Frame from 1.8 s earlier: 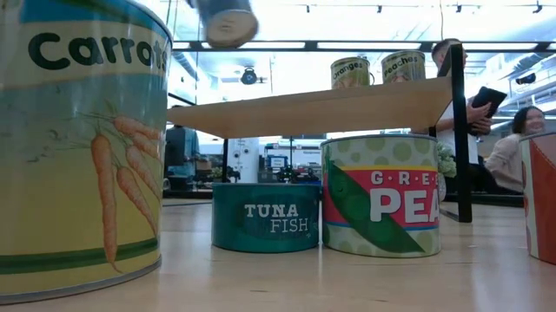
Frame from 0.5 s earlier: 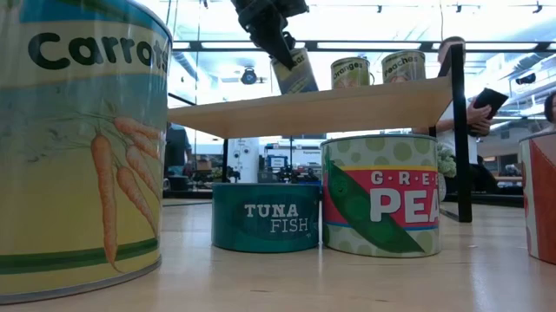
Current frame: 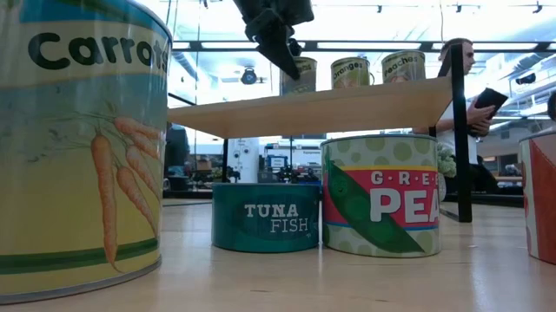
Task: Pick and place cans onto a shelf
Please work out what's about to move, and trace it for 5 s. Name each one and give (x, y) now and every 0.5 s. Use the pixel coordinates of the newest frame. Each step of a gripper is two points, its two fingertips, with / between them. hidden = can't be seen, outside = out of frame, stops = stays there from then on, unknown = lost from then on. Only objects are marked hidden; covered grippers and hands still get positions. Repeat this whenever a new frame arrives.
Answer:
small peas can: (298, 81) (312, 81) (310, 81) (314, 81) (312, 84) (312, 83) (309, 83) (301, 78) (303, 78) (300, 75) (294, 75)
robot's left gripper: (304, 82)/(297, 76) (315, 74)/(313, 69) (313, 76)/(312, 69) (316, 76)/(314, 70) (315, 76)/(314, 73) (314, 76)/(316, 72) (310, 78)/(312, 74) (303, 84)/(300, 75) (305, 83)/(303, 76) (303, 82)/(298, 72) (296, 87)/(291, 75)
robot's right gripper: outside outside outside outside outside outside outside/(370, 1) outside/(359, 27) stops

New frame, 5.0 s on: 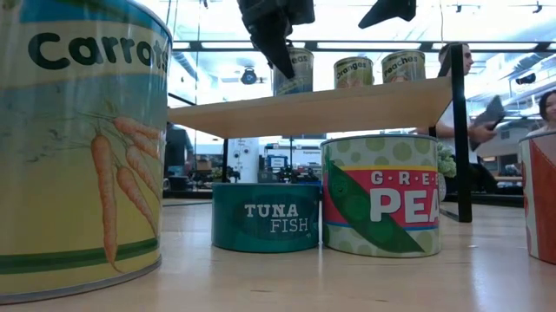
small peas can: (294, 75) (294, 75) (294, 75) (294, 75) (294, 75) (294, 75) (295, 75) (303, 75) (307, 75) (308, 81) (310, 84)
robot's left gripper: (296, 87)/(291, 75) (300, 75)/(298, 62) (285, 51)/(278, 34) (253, 58)/(246, 34) (241, 46)/(237, 27) (256, 78)/(262, 69) (273, 87)/(283, 79) (276, 88)/(286, 74) (303, 84)/(311, 72) (300, 94)/(310, 86) (300, 96)/(309, 89)
robot's right gripper: outside/(359, 25) outside/(359, 25) outside/(367, 20) outside/(373, 3) outside outside outside outside stops

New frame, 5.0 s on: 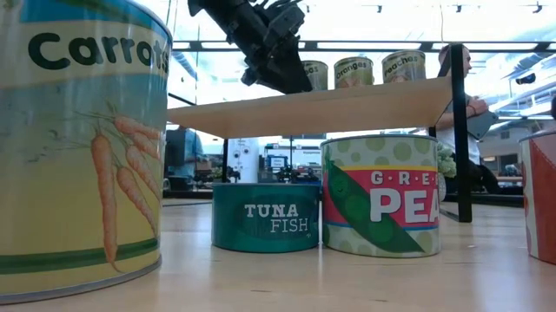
carrots can: (71, 146) (71, 146) (71, 146) (71, 146) (71, 146) (71, 146) (71, 146) (71, 146) (72, 146) (78, 146) (88, 146)
robot's left gripper: (300, 96)/(309, 89) (282, 101)/(289, 96) (286, 99)/(294, 95) (270, 83)/(276, 77) outside outside outside (53, 29)/outside outside (43, 122)/outside (70, 113)/outside

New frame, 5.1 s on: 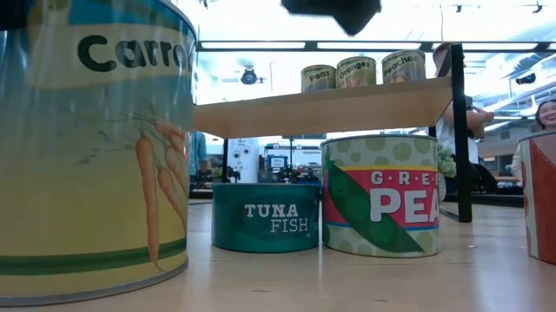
carrots can: (90, 146) (154, 146) (185, 156) (200, 163) (206, 165) (206, 165) (206, 165) (206, 165) (206, 165) (207, 145) (224, 49)
teal tuna fish can: (266, 218) (272, 217) (286, 213) stops
robot's left gripper: (72, 113)/(6, 12) (127, 117)/(119, 56) (151, 135)/(156, 114) (154, 138)/(162, 144) (128, 122)/(99, 113) (114, 99)/(55, 32) (142, 155)/(107, 124) (199, 151)/(178, 128) (215, 146)/(205, 119) (216, 155)/(207, 138) (239, 58)/(224, 12)
robot's right gripper: outside/(286, 7) outside/(251, 67) (244, 77)/(241, 104) (239, 104)/(245, 119) (301, 55)/(293, 81) outside/(337, 20) outside/(346, 11) outside/(348, 12) outside/(346, 9) outside/(345, 9) outside/(351, 1)

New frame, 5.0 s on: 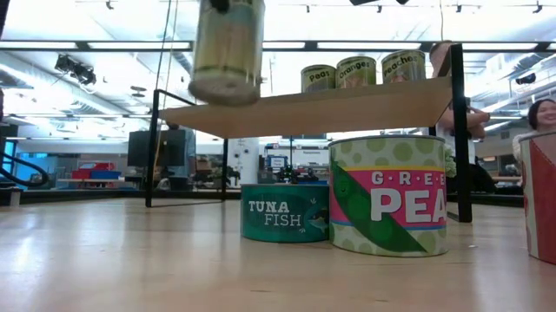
carrots can: (228, 43) (249, 56) (266, 70) (271, 86) (273, 88) (265, 89) (270, 90) (272, 91) (272, 91) (273, 91) (277, 91)
robot's left gripper: (241, 54)/(227, 10) (264, 49)/(261, 22) (268, 67)/(266, 54) (275, 89)/(268, 80) (277, 88)/(268, 82) (269, 93)/(262, 84) (275, 79)/(269, 68) (278, 63)/(274, 52) (247, 80)/(243, 68) (247, 104)/(248, 100) (259, 100)/(262, 96)
robot's right gripper: outside/(352, 0) outside outside outside outside outside stops

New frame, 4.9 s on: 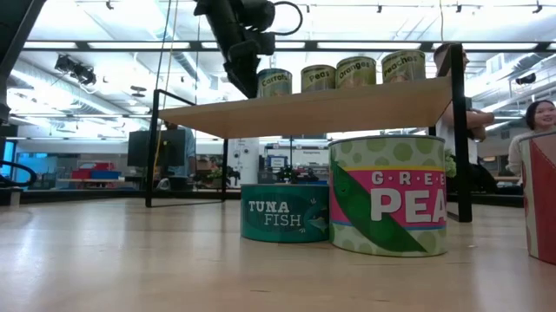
pale blue-green can: hidden hidden hidden hidden hidden hidden hidden hidden (547, 22) (513, 28) (456, 38)
robot's left gripper: (254, 101)/(258, 98) (257, 98)/(259, 97) (246, 39)/(239, 19) outside outside outside (141, 5)/outside (129, 25)/(122, 10) stops
robot's right gripper: outside outside outside outside outside outside outside outside outside outside (373, 36)/(374, 58)

